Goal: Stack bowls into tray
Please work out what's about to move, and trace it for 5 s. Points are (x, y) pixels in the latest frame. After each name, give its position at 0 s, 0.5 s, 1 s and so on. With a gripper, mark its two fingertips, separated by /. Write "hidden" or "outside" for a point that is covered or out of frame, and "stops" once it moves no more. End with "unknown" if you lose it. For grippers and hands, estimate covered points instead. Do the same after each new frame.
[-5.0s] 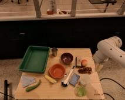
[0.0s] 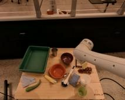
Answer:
robot's right gripper: (84, 68)/(74, 57) (84, 67)/(74, 57) (84, 66)/(74, 57) (84, 65)/(74, 56) (84, 64)/(73, 56) (83, 64)/(73, 56) (81, 64)/(70, 57) (78, 65)/(68, 57) (75, 64)/(69, 60) (72, 63)/(71, 63) (71, 63)/(71, 63)

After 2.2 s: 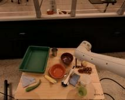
dark purple bowl: (67, 59) (67, 59) (67, 59) (67, 59) (67, 58) (67, 58) (67, 58) (66, 58) (65, 59) (63, 59) (62, 59)
robot's right gripper: (84, 64)/(73, 56) (82, 64)/(72, 56) (79, 65)/(69, 57) (77, 65)/(68, 58) (73, 64)/(70, 61) (72, 63)/(71, 63) (72, 62)/(71, 62) (73, 60)/(72, 60) (72, 59)/(71, 58) (71, 60)/(70, 59) (70, 60)/(69, 60)

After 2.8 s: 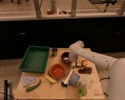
dark purple bowl: (67, 58) (66, 58) (65, 59) (64, 59) (63, 59) (62, 59) (61, 60) (60, 60) (58, 60) (58, 61) (58, 61)
robot's right gripper: (71, 63)/(71, 63) (72, 61)/(72, 61) (72, 59)/(72, 59) (71, 60)/(71, 59) (70, 60)/(70, 60) (69, 61)/(68, 60) (67, 61)/(66, 61) (66, 62)/(65, 62) (65, 63)/(65, 62) stops

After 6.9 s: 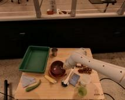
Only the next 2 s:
robot's right gripper: (67, 70)/(60, 69) (70, 70)/(58, 67) (70, 70)/(58, 67) (69, 70)/(57, 67) (68, 70)/(57, 67)

